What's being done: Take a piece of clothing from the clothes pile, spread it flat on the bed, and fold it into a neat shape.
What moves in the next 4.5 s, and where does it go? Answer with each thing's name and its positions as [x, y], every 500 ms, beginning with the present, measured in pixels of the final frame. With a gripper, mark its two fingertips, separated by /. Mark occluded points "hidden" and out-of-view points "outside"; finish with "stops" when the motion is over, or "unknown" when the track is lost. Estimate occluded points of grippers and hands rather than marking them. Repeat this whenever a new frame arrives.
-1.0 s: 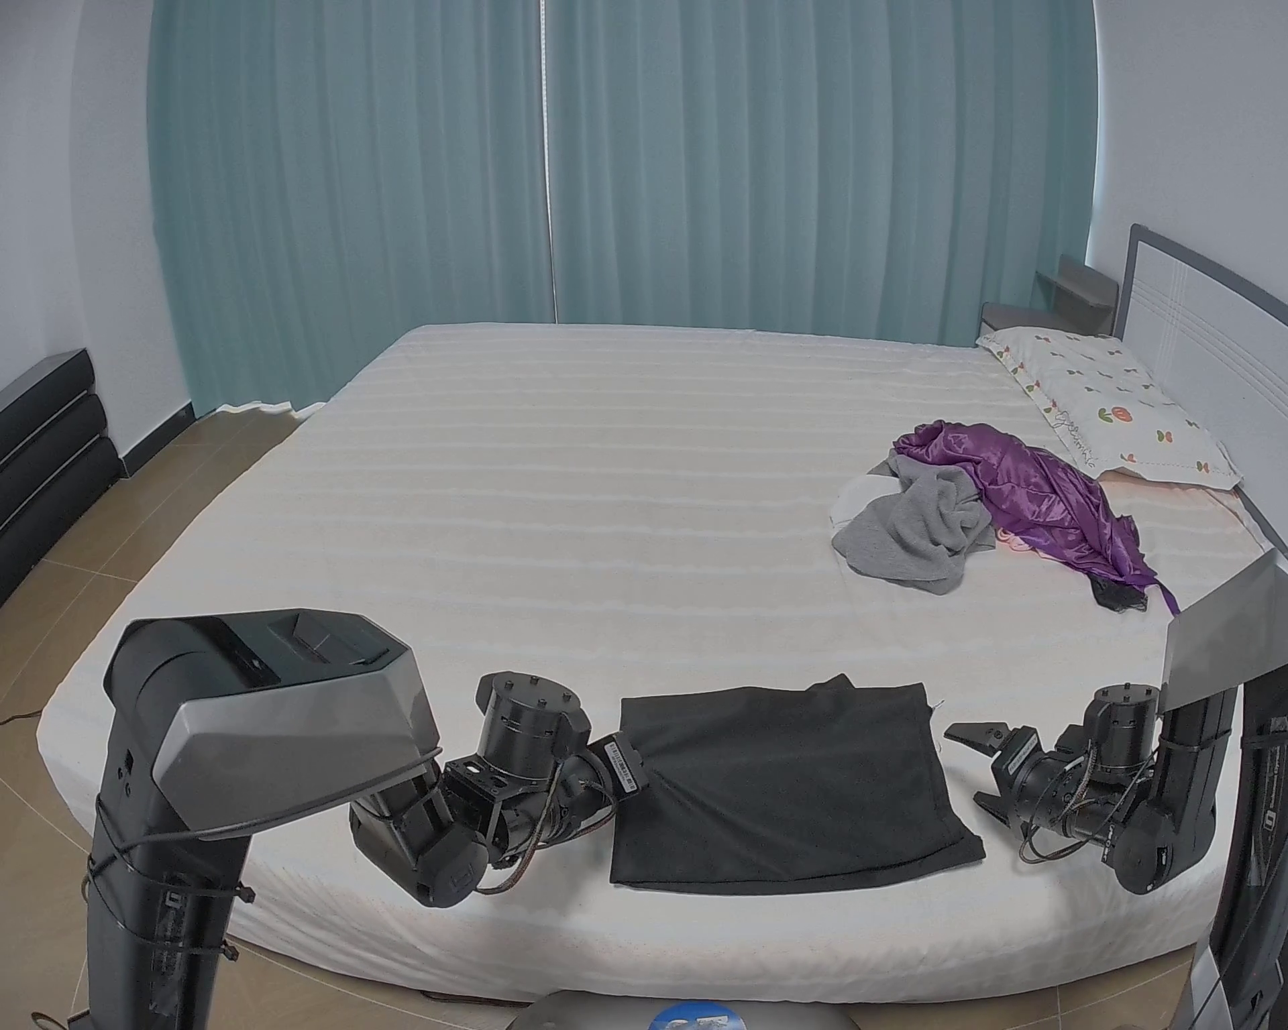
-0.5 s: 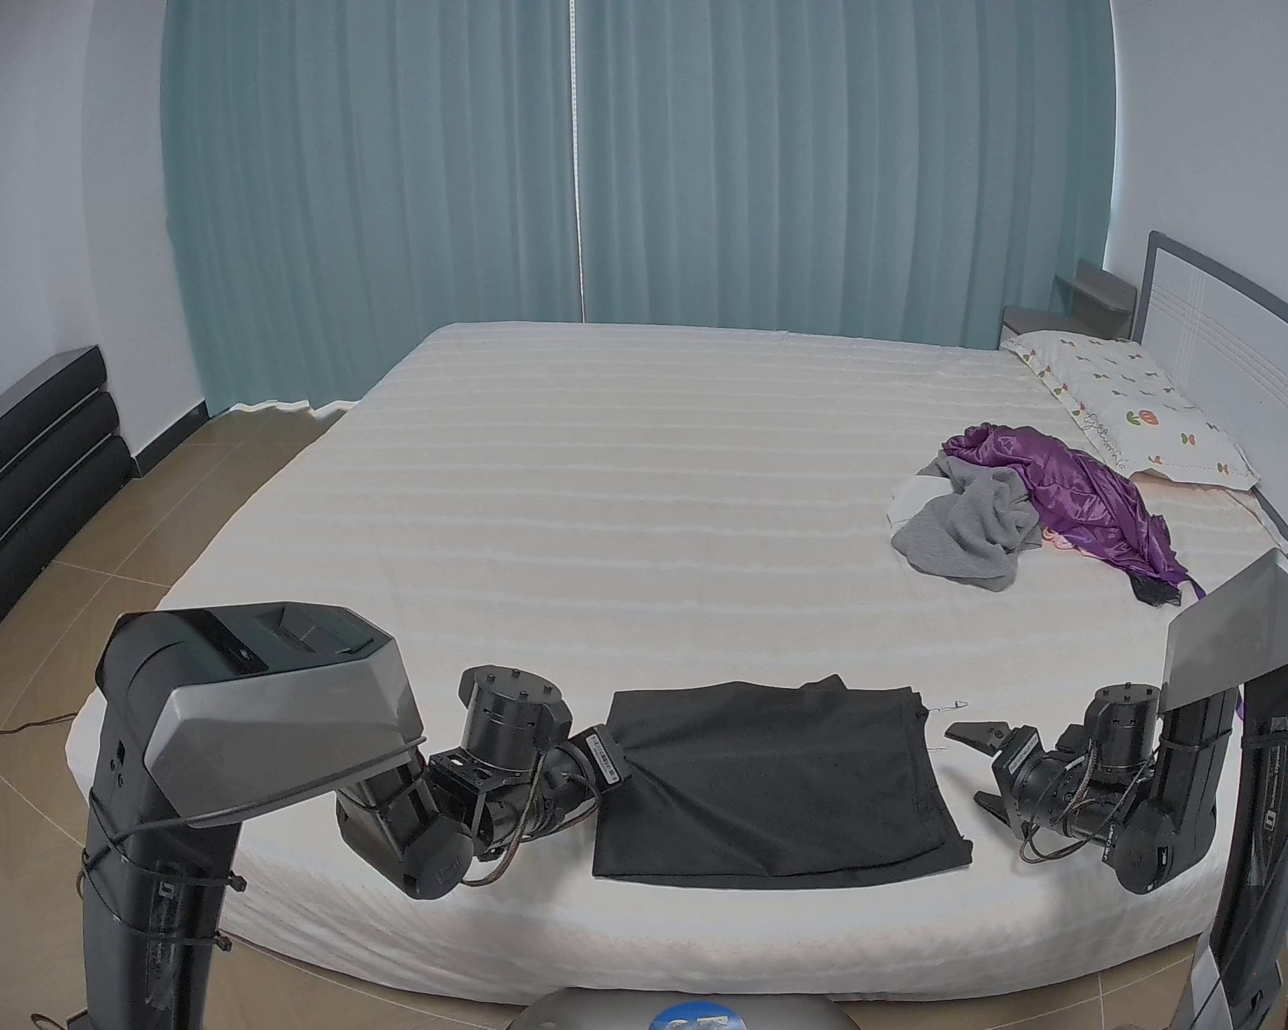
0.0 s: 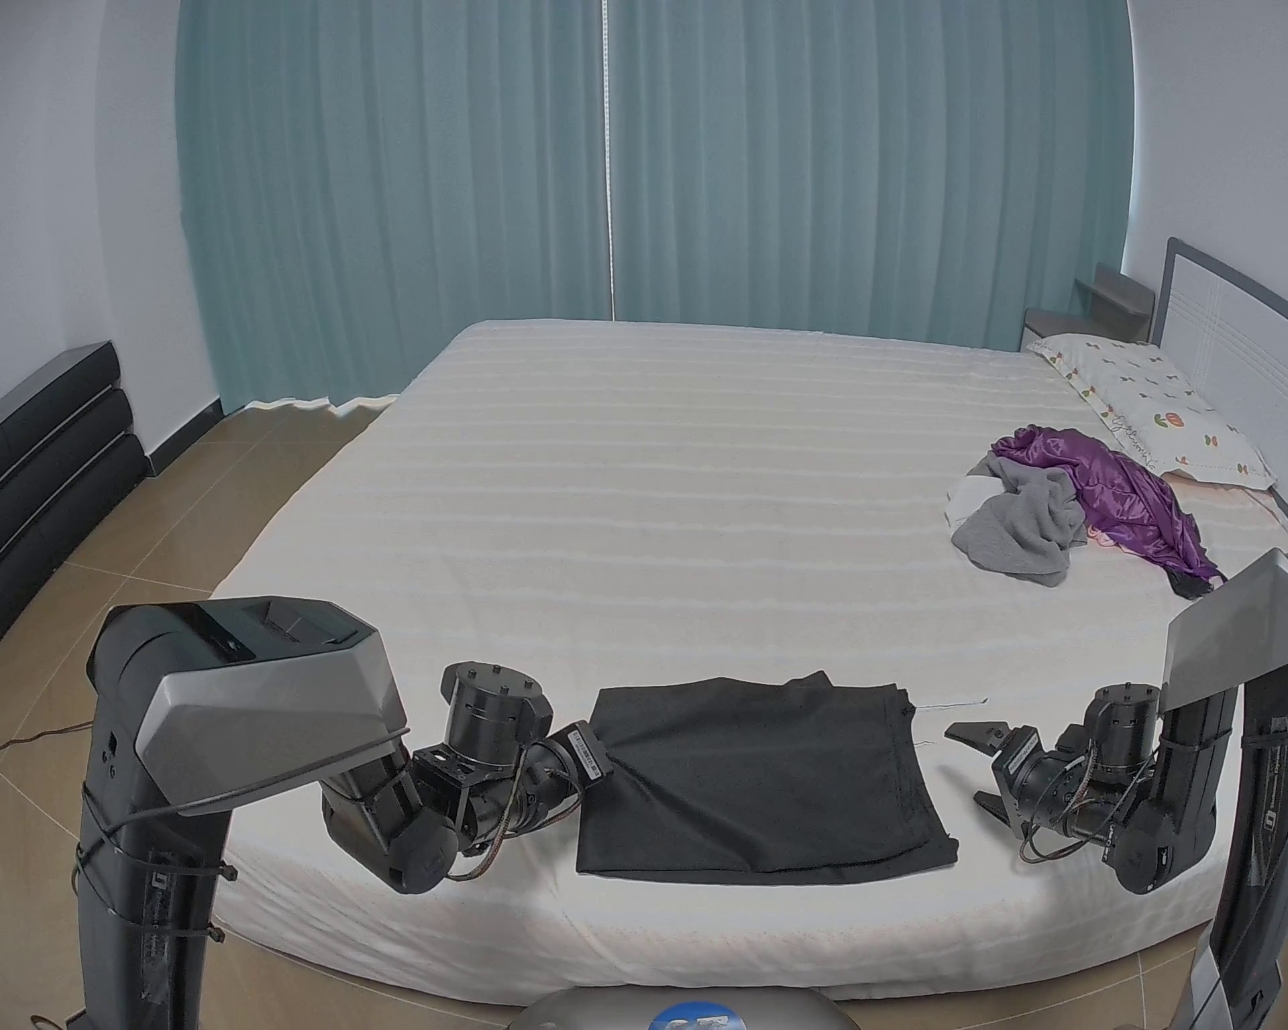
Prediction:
robot's left gripper: [589, 746]/[594, 744] [585, 745]/[589, 743] [571, 756]/[600, 740] [536, 765]/[607, 717] [457, 671]/[516, 602] [261, 558]/[309, 469] [66, 572]/[106, 504] outside outside outside/[64, 838]
robot's right gripper: [950, 732]/[977, 796] [950, 732]/[977, 796] [951, 733]/[977, 796] [952, 731]/[978, 796] [999, 667]/[1022, 734] [1128, 582]/[1142, 641] [1189, 740]/[1218, 741] outside outside outside

